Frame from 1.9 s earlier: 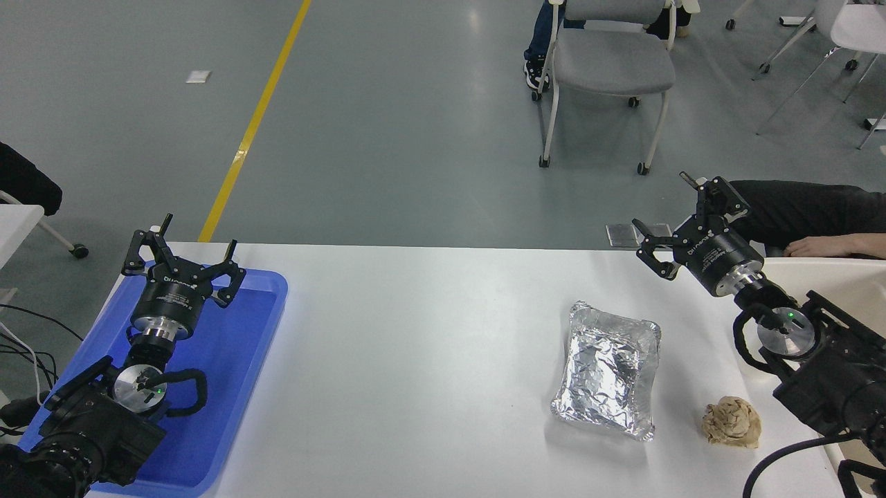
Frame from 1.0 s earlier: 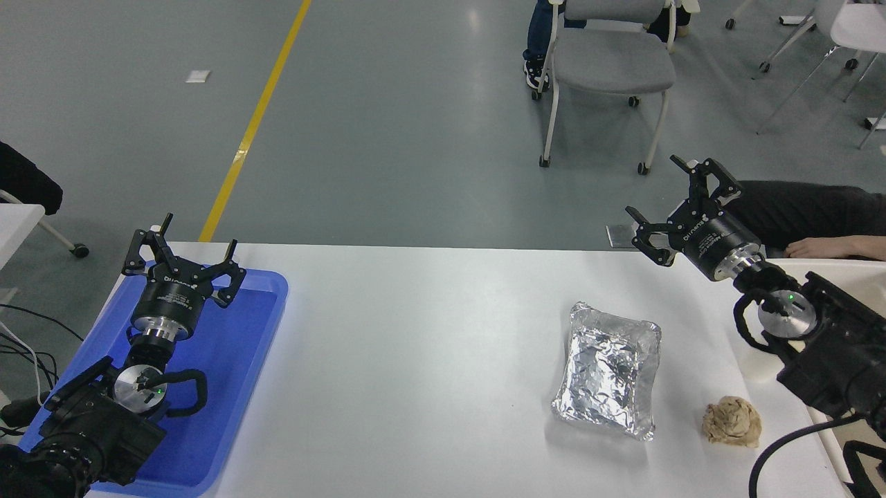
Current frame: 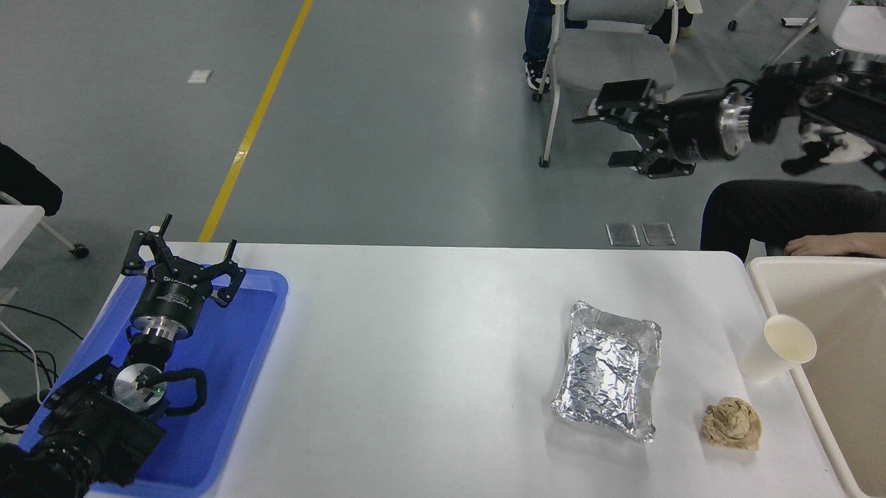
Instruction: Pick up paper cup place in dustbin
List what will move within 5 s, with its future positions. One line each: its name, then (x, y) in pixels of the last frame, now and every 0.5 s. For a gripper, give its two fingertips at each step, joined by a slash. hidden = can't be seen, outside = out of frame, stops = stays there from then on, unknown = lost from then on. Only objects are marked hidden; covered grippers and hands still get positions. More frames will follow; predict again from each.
robot's right gripper: (583, 116)/(614, 158) (543, 218)/(595, 224) (604, 297)/(665, 284) (585, 319)/(656, 314) (582, 328)/(655, 324) (686, 299)/(754, 296) (763, 311)/(831, 308) (778, 327)/(844, 324) (777, 332)/(842, 329) (782, 335)/(816, 335) (799, 340)/(799, 340)

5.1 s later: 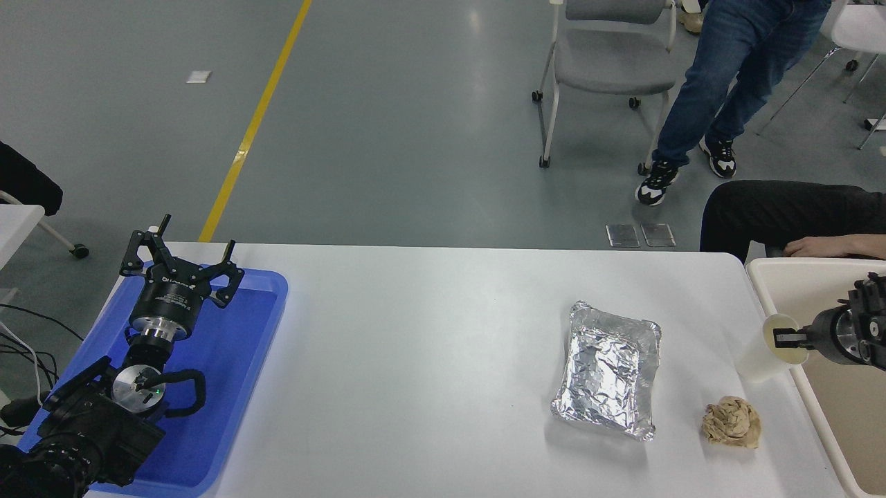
white paper cup: (773, 349) (777, 309) (820, 210) (849, 185) hidden hidden (877, 348) (858, 362) hidden hidden hidden
robot's right gripper: (799, 340)/(799, 340) (801, 302)/(801, 302) (851, 197)/(851, 197) outside outside outside outside (869, 353)/outside (858, 322)/outside (813, 238)/(880, 251) (690, 245)/(750, 240)

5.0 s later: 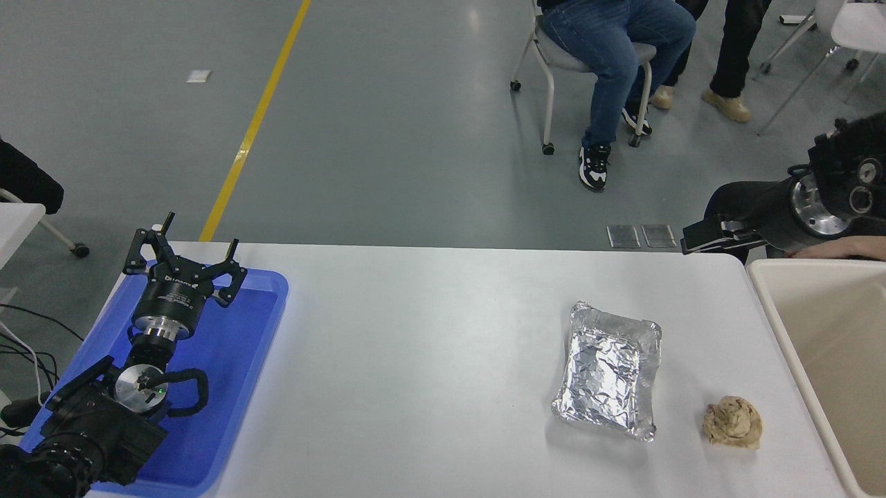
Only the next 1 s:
robot's right gripper: (685, 249)/(744, 244) (653, 290)/(718, 285) (683, 287)/(757, 284)

